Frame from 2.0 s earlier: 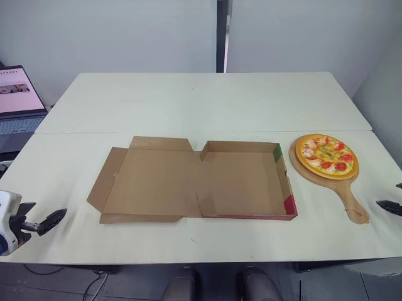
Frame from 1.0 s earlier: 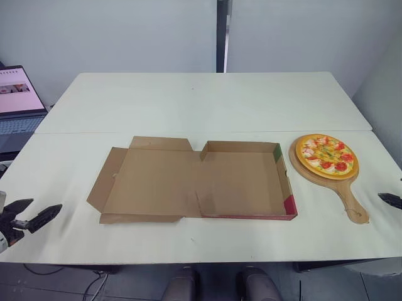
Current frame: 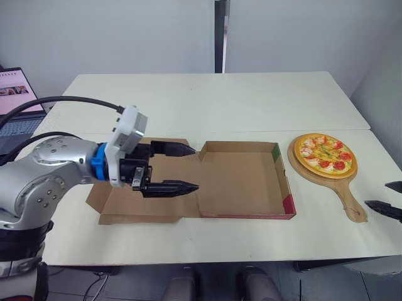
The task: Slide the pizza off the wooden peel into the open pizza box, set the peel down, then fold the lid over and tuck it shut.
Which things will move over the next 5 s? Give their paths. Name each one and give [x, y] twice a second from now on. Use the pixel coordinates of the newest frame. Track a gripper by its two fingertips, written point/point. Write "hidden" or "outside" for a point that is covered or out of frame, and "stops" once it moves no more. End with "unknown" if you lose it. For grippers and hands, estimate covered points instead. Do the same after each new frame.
pizza: [327, 156] [327, 156] [325, 156] [327, 149] [331, 135] [309, 128] [276, 137] [261, 156] [238, 181] [234, 185] [234, 186]
wooden pizza peel: [328, 171] [328, 171] [326, 170] [328, 163] [332, 150] [313, 143] [284, 147] [276, 154] [278, 149] [299, 138] [336, 143]
left gripper: [197, 152]/[200, 187] [214, 159]/[214, 197] [220, 157]/[220, 196] [218, 151]/[219, 189] [215, 147]/[218, 182] [206, 148]/[209, 182] [191, 153]/[194, 185] [187, 160]/[190, 193] [186, 163]/[189, 196] [189, 164]/[191, 198] [193, 164]/[196, 198]
right gripper: [384, 184]/[364, 201] [359, 184]/[339, 195] [344, 188]/[332, 193] [344, 187]/[340, 186] [352, 171]/[347, 173] [342, 159]/[334, 165] [322, 155]/[314, 167] [314, 157]/[310, 171] [315, 151]/[312, 165] [337, 144]/[332, 157] [371, 164]/[361, 173]

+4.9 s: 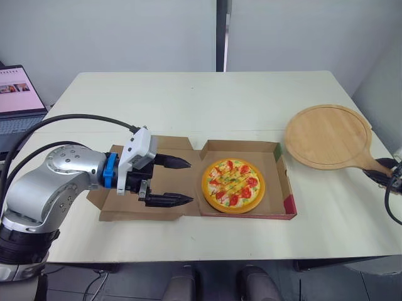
wooden pizza peel: [335, 140] [339, 154] [342, 167] [335, 165] [341, 168] stops
cardboard pizza box: [195, 181] [195, 181] [195, 181] [195, 181] [195, 181] [195, 181] [194, 180] [192, 177] [190, 174] [191, 164] [198, 156]
left gripper: [192, 166]/[194, 199] [201, 160]/[204, 194] [210, 154]/[213, 189] [165, 150]/[181, 174] [129, 207]/[128, 218] [129, 205]/[127, 215] [127, 196]/[128, 203] [121, 204]/[122, 208] [121, 198]/[122, 201] [126, 179]/[127, 183] [139, 163]/[139, 167]
right gripper: [372, 161]/[362, 170] [366, 179]/[356, 185] [361, 198]/[351, 201] [342, 139]/[322, 164] [275, 133]/[271, 164] [254, 135]/[255, 167] [252, 137]/[254, 168] [251, 138]/[252, 170] [249, 138]/[251, 170] [247, 135]/[249, 167] [248, 129]/[247, 161]

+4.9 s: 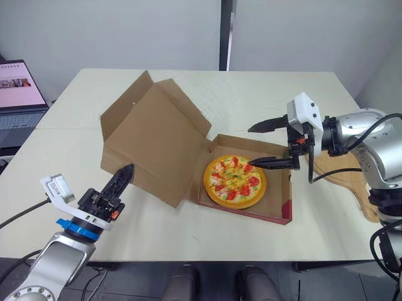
pizza: [234, 182] [235, 180] [236, 179] [236, 179] [233, 179] [223, 179] [218, 178] [213, 178] stops
cardboard pizza box: [195, 157] [210, 155] [221, 153] [223, 152] [223, 154] [224, 154] [222, 156] [221, 158] [220, 159] stops
left gripper: [133, 164]/[133, 168] [162, 160]/[161, 163] [181, 158]/[180, 161] [185, 158]/[185, 161] [184, 152]/[184, 155] [180, 133]/[179, 136] [178, 126]/[177, 130] [176, 120]/[175, 123] [174, 116]/[173, 119] stops
right gripper: [247, 130]/[247, 162] [251, 125]/[247, 156] [263, 120]/[258, 142] [279, 127]/[276, 134] [281, 144]/[278, 148] [282, 162]/[280, 166] [284, 151]/[277, 161] [286, 140]/[274, 156] [281, 128]/[266, 144] [268, 120]/[259, 126] [262, 117]/[260, 119]

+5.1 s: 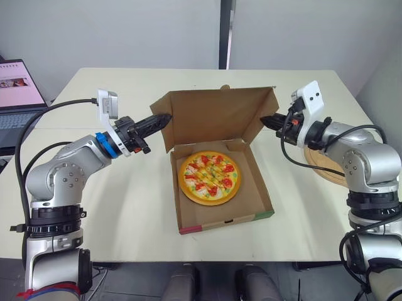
pizza: [210, 177] [210, 177] [210, 177] [220, 171] [227, 169] [233, 168] [232, 168] [230, 168] stops
cardboard pizza box: [217, 157] [218, 157] [219, 157] [232, 146] [239, 147] [244, 151] [242, 162] [241, 172] [237, 177] stops
left gripper: [171, 115]/[171, 118] [171, 114]/[171, 117] [172, 114]/[172, 117] [191, 103]/[190, 106] [199, 105]/[199, 108] [204, 111]/[204, 114] [202, 125]/[202, 128] [197, 143]/[197, 146] [191, 157]/[191, 161] [191, 155]/[191, 159] [192, 157]/[193, 161]
right gripper: [262, 117]/[260, 119] [266, 111]/[263, 113] [268, 107]/[266, 109] [287, 99]/[286, 102] [295, 105]/[294, 107] [298, 113]/[297, 116] [295, 135]/[294, 138] [292, 160]/[290, 163] [287, 176]/[281, 181] [288, 177]/[267, 191] [286, 166]/[272, 176]

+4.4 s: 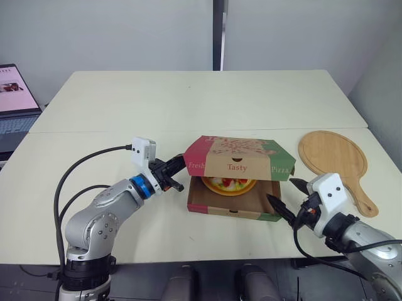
left gripper: [190, 155]/[190, 158] [192, 156]/[193, 161] [194, 158]/[195, 163] [195, 159]/[198, 166] [170, 137]/[179, 149] [211, 147]/[214, 151] [225, 159]/[225, 162] [224, 167]/[223, 169] [222, 164]/[222, 167] [221, 168]/[221, 170] [220, 171]/[220, 174]
right gripper: [289, 179]/[266, 194] [286, 168]/[271, 179] [284, 157]/[276, 163] [281, 145]/[280, 148] [278, 147]/[277, 149] [273, 153]/[272, 156] [287, 141]/[286, 144] [298, 180]/[298, 182] [284, 177]/[283, 180] [287, 183]/[286, 186] [289, 187]/[289, 189]

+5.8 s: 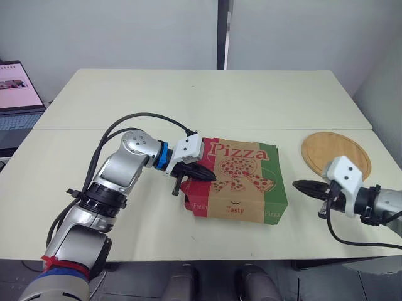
cardboard pizza box: [236, 180] [235, 179] [231, 179] stops
left gripper: [217, 177]/[216, 179] [217, 169]/[217, 172] [220, 159]/[219, 162] [218, 163]/[218, 166] [217, 166]/[217, 169] [218, 167]/[218, 169] [221, 173]/[220, 176] [224, 183]/[223, 186] [224, 183]/[224, 186] [224, 181]/[223, 184] [223, 180]/[222, 182]
right gripper: [293, 182]/[292, 185] [278, 182]/[276, 184] [275, 177]/[274, 179] [290, 176]/[287, 182] [296, 177]/[291, 190] [268, 180]/[263, 210] [261, 176]/[254, 205] [258, 180]/[249, 210] [284, 176]/[273, 202] [279, 188]/[274, 201] [276, 197]/[274, 199]

